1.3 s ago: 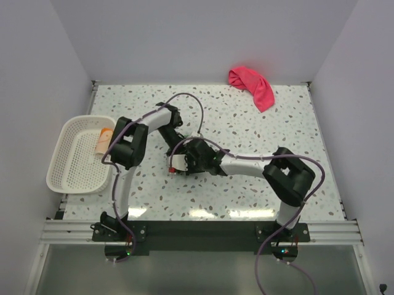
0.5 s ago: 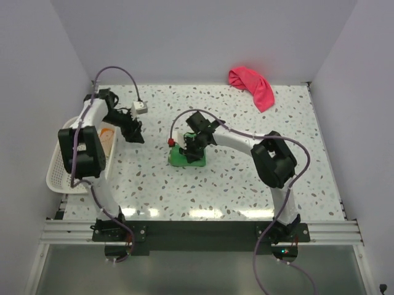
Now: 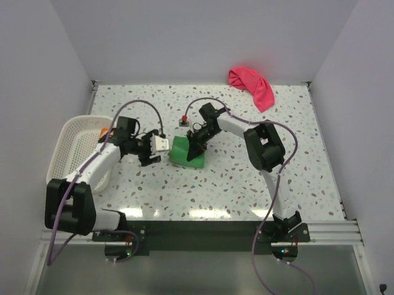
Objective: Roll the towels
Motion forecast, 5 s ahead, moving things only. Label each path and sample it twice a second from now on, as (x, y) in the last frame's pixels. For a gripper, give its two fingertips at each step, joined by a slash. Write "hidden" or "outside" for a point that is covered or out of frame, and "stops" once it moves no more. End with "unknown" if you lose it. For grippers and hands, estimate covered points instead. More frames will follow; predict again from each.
robot's left gripper: (159, 145)/(160, 161) (181, 154)/(178, 167) (182, 160)/(181, 164) (183, 160)/(182, 163) (184, 156)/(184, 158) (184, 156)/(183, 158) (184, 155)/(183, 158) (180, 152)/(178, 159) (156, 148)/(157, 159) (170, 157)/(168, 174) (178, 152)/(176, 167)
robot's right gripper: (188, 160)/(188, 159) (187, 162)/(187, 162) (188, 161)/(189, 161) (212, 132)/(216, 128) (222, 145)/(226, 136) (195, 161)/(197, 146) (190, 161)/(190, 154) (189, 158)/(190, 153) (188, 154)/(188, 151) (188, 155)/(188, 155) (188, 158)/(188, 158)

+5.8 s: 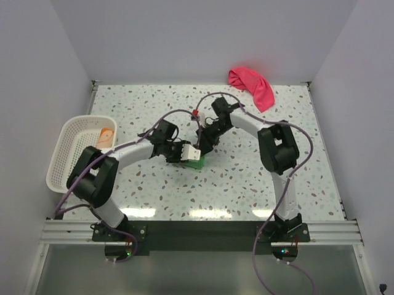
green towel: (187, 158) (187, 155) (186, 154) (186, 154) (185, 153) (181, 152) (178, 155) hidden hidden (167, 157) (121, 126)
robot's left gripper: (184, 154)/(183, 161) (183, 151)/(183, 157) (184, 151)/(184, 156) (184, 151)/(184, 155) (180, 148)/(181, 156) (147, 123)/(152, 140) (168, 161)/(164, 179) (178, 152)/(176, 167) (180, 157)/(179, 163) (170, 156)/(171, 162) (121, 123)/(127, 126)
robot's right gripper: (199, 155)/(202, 151) (209, 155)/(214, 146) (200, 155)/(201, 142) (194, 160)/(194, 146) (191, 155)/(191, 151) (187, 154)/(187, 150) (185, 155)/(185, 152) (184, 161)/(184, 159) (185, 161)/(185, 159) (203, 147)/(206, 139) (219, 134)/(225, 126)

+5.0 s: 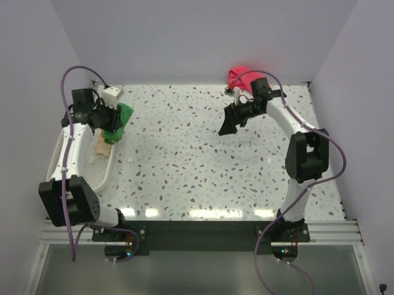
green towel: (118, 124) (91, 134) (91, 137) stops
robot's left gripper: (115, 122)/(121, 125) (84, 132)/(91, 133) (83, 141)/(89, 142) (87, 138)/(93, 139) (90, 137)/(96, 138) (88, 137)/(98, 138) (86, 136)/(100, 138) (76, 119)/(97, 124) (95, 101)/(116, 110) (101, 105)/(121, 113) (100, 104)/(121, 111)
robot's right gripper: (219, 134)/(226, 127) (220, 137)/(227, 131) (220, 138)/(227, 132) (210, 146)/(217, 142) (209, 147)/(217, 142) (209, 146)/(217, 141) (209, 145)/(217, 140) (210, 133)/(220, 127) (235, 95)/(250, 90) (248, 103)/(259, 99) (254, 101)/(254, 101)

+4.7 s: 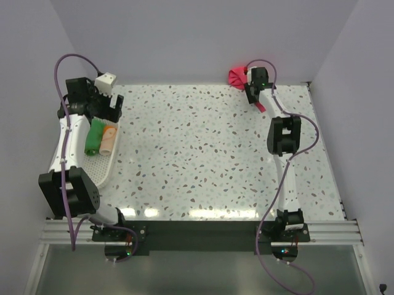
pink-red towel: (252, 87) (247, 95) (231, 129) (246, 138) (249, 145) (249, 147) (248, 148) (242, 151) (225, 161) stops
robot's left gripper: (101, 106)/(121, 114) (104, 103)/(124, 111) (140, 119)/(151, 128) (189, 129)/(194, 137) (224, 112)/(232, 122) (228, 114)/(237, 123) (238, 112)/(243, 118) (216, 122)/(219, 126) (186, 149)/(191, 155) (188, 123)/(193, 131) (190, 138)/(195, 148)
robot's right gripper: (252, 101)/(260, 98) (245, 111)/(245, 111) (246, 144)/(246, 144) (273, 161)/(273, 161) (273, 169)/(273, 169) (273, 171)/(273, 171) (272, 171)/(272, 171) (272, 170)/(272, 170) (271, 164)/(271, 164) stops

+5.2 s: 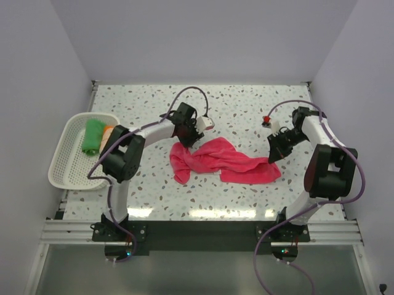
pink-red towel: (223, 162) (214, 158) (207, 155) (207, 155) (206, 153) (207, 135) (210, 125) (207, 139) (205, 144) (204, 146) (203, 147)
robot's left gripper: (188, 139)/(191, 145) (164, 131)/(164, 131) (159, 131)/(159, 131) (159, 131)/(159, 131) (159, 131)/(159, 131) (145, 106)/(145, 106) (132, 97)/(132, 97) (128, 101)/(128, 101) (147, 117)/(147, 117) (144, 107)/(152, 109) (140, 137)/(142, 139)
robot's right gripper: (269, 162)/(269, 162) (256, 153)/(256, 153) (260, 156)/(266, 153) (261, 162)/(267, 160) (263, 163)/(263, 163) (276, 128)/(276, 128) (293, 114)/(293, 114) (296, 114)/(296, 114) (264, 120)/(264, 120) (261, 115)/(268, 110) (263, 151)/(265, 150)

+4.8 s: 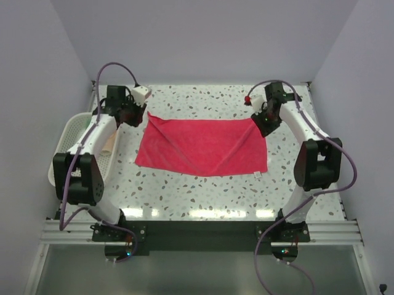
robot's left gripper: (138, 119)/(142, 121) (143, 157)/(143, 157) (137, 167)/(137, 168) (137, 175)/(138, 176) (145, 122)/(147, 124) (148, 125)/(148, 126) (145, 119)/(145, 119) (146, 113)/(147, 113) (142, 108)/(148, 112) (144, 148)/(148, 151) (144, 155)/(146, 157)
robot's right gripper: (263, 136)/(266, 134) (264, 167)/(265, 166) (269, 171)/(270, 171) (269, 176)/(272, 173) (264, 131)/(266, 130) (261, 131)/(262, 130) (263, 121)/(264, 120) (261, 121)/(266, 119) (264, 126)/(270, 123) (269, 159)/(272, 157) (271, 164)/(273, 162)

